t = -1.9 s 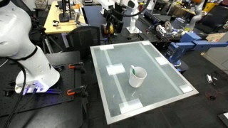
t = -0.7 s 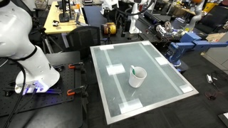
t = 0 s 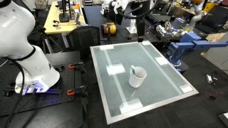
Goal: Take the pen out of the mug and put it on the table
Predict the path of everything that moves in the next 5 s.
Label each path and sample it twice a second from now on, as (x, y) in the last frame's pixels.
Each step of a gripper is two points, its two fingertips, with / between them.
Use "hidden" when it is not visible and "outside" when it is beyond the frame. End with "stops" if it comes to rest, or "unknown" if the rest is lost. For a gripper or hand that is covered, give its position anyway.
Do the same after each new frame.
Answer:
gripper: (141, 41)/(139, 33) (142, 51)/(143, 42) (137, 60)/(140, 50) (134, 69)/(139, 59) (132, 73)/(138, 63) (133, 71)/(138, 61) (133, 70)/(137, 61) (131, 71)/(135, 63) (131, 72)/(134, 66) (133, 71)/(134, 68) (134, 71)/(135, 69)

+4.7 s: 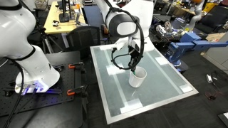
pen with green cap: (135, 77) (135, 75) (136, 74) (138, 65) (141, 58) (141, 52) (137, 50) (134, 50) (133, 52) (131, 55) (130, 57)
gripper: (133, 71)/(134, 69) (135, 70)/(136, 69) (135, 66)/(135, 65) (138, 57)/(138, 56) (139, 49)/(140, 48) (139, 43)/(138, 42) (134, 42)/(134, 41) (131, 43)/(131, 42) (130, 46)/(130, 45) (128, 48)/(128, 48) (129, 50)/(129, 47)

